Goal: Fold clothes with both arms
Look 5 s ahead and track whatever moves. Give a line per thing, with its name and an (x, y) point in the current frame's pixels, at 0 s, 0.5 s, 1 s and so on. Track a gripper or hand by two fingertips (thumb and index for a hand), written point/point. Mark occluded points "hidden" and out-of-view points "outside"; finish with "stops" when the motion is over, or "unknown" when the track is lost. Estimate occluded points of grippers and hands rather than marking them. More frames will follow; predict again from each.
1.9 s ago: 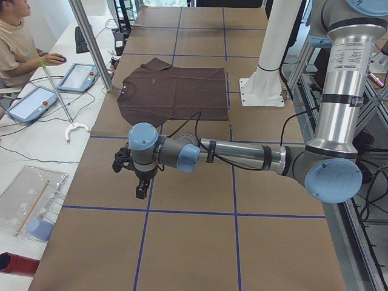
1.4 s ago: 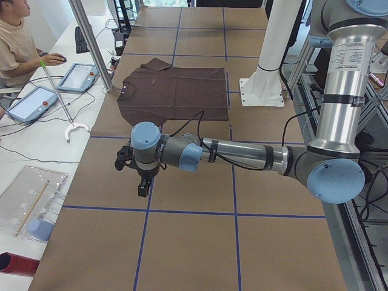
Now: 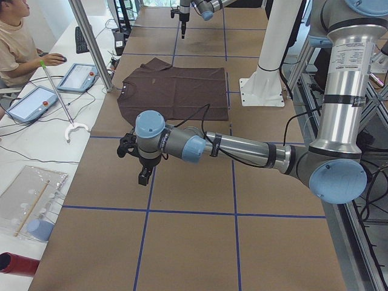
human hand on the right: (60, 58)/(66, 59) (59, 58)/(65, 59) (58, 57)/(64, 59) (58, 56)/(63, 58) (57, 56)/(62, 58) (57, 56)/(62, 58) (58, 56)/(62, 58) (49, 58)/(54, 59) (41, 59)/(46, 61) stops
robot's left gripper: (146, 182)/(154, 163) (145, 181)/(154, 162) (144, 180)/(153, 161) (143, 179)/(153, 160) (143, 177)/(153, 158) (143, 177)/(153, 158) (144, 176)/(153, 157) (144, 174)/(154, 156) (144, 172)/(154, 153) (142, 164)/(150, 145) (143, 145)/(149, 128)
robot's right gripper: (183, 39)/(184, 34) (163, 53)/(165, 48) (150, 56)/(154, 51) (151, 58)/(155, 53) (154, 60)/(156, 56) (154, 59)/(155, 58) (153, 58)/(153, 58) (149, 60)/(149, 60) (148, 68)/(148, 68) (147, 73)/(148, 72) (151, 67)/(155, 63)

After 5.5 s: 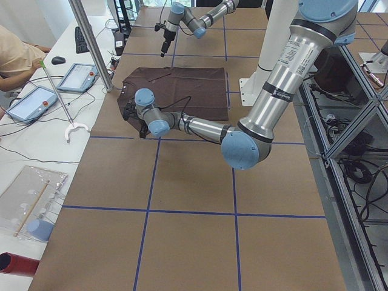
human hand on the right: (41, 58)/(46, 60) (42, 57)/(47, 60) (42, 57)/(47, 60) (41, 56)/(46, 58) (27, 50)/(28, 49) (14, 43)/(11, 40) (7, 40)/(2, 35) stops
robot's left gripper: (144, 136)/(149, 122) (145, 135)/(146, 123) (144, 135)/(145, 126) (144, 136)/(145, 128) (145, 137)/(146, 129) (145, 137)/(146, 130) (145, 132)/(145, 132) (144, 121)/(144, 120) (146, 103)/(146, 103) (150, 101)/(150, 100) (153, 96)/(153, 88)
robot's right gripper: (162, 57)/(165, 53) (168, 53)/(170, 50) stops

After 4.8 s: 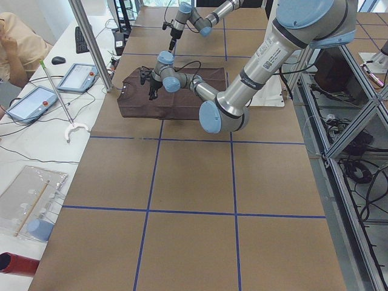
robot's left gripper: (151, 100)/(150, 96) (160, 96)/(160, 85) (165, 102)/(165, 92) (166, 102)/(166, 91) (166, 102)/(166, 91) (166, 103)/(165, 92) (165, 105)/(165, 93) (165, 104)/(165, 93) (177, 100)/(176, 88) (209, 100)/(205, 87) (226, 111)/(220, 101)
robot's right gripper: (169, 55)/(171, 51) (177, 57)/(180, 55) (203, 68)/(208, 65) (217, 72)/(222, 68) (218, 68)/(225, 63) (219, 70)/(225, 65) (220, 71)/(224, 68) (221, 69)/(222, 69) stops

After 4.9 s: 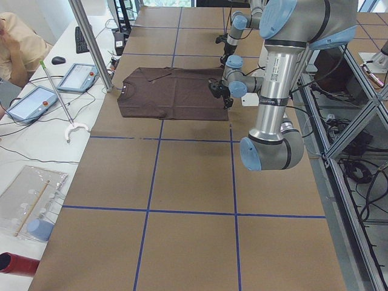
robot's left gripper: (225, 108)/(218, 98) (229, 116)/(223, 107) (230, 119)/(224, 112) (229, 120)/(225, 114) (228, 119)/(225, 116) (228, 120)/(225, 116) (228, 121)/(225, 117) (228, 121)/(226, 118) (228, 114)/(228, 114) (230, 106)/(230, 106) (233, 96)/(233, 95)
robot's right gripper: (222, 68)/(223, 68) (221, 68)/(221, 68) (221, 67)/(221, 67) (221, 68)/(221, 67) (220, 68)/(221, 67) (220, 67)/(221, 67) (220, 67)/(221, 67) (220, 67)/(220, 67) (220, 67)/(220, 67) (222, 65)/(223, 65) (229, 58)/(229, 58)

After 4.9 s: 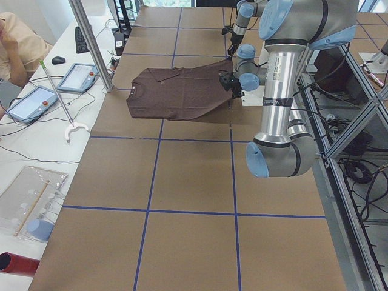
dark brown T-shirt: (180, 92) (173, 92) (166, 93) (162, 93) (160, 93) stops
robot's left gripper: (233, 97)/(233, 97) (218, 95)/(217, 95) (181, 101)/(181, 101) (153, 106)/(153, 106) (141, 104)/(141, 104) (137, 111)/(137, 111) (137, 114)/(137, 113) (137, 110)/(137, 105) (138, 107)/(137, 101) stops
robot's right gripper: (229, 60)/(230, 60) (212, 57)/(212, 57) (181, 57)/(181, 57) (156, 59)/(156, 59) (150, 62)/(150, 62) (151, 63)/(151, 63) (149, 63)/(150, 63) (149, 62)/(149, 61) (157, 59)/(160, 58) (178, 64)/(181, 63) (183, 66)/(188, 64)

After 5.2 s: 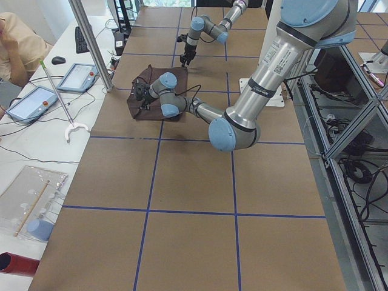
dark brown T-shirt: (159, 93) (159, 93) (159, 93) (173, 88) (187, 83) (197, 81) (204, 80) (209, 80) stops
robot's left gripper: (139, 108)/(139, 101) (140, 109)/(139, 101) (140, 109)/(139, 100) (140, 108)/(139, 100) (145, 93)/(145, 84) (161, 80)/(159, 66) (183, 83)/(178, 70) (197, 94)/(191, 84) (204, 103)/(197, 94) (209, 107)/(204, 100) (207, 109)/(203, 103)
robot's right gripper: (183, 67)/(188, 65) (182, 69)/(187, 67) (183, 69)/(185, 68) (186, 64)/(186, 64) (212, 56)/(213, 56) (243, 58)/(243, 57) (235, 59)/(239, 56) (210, 57)/(218, 54) (202, 54)/(210, 52) stops

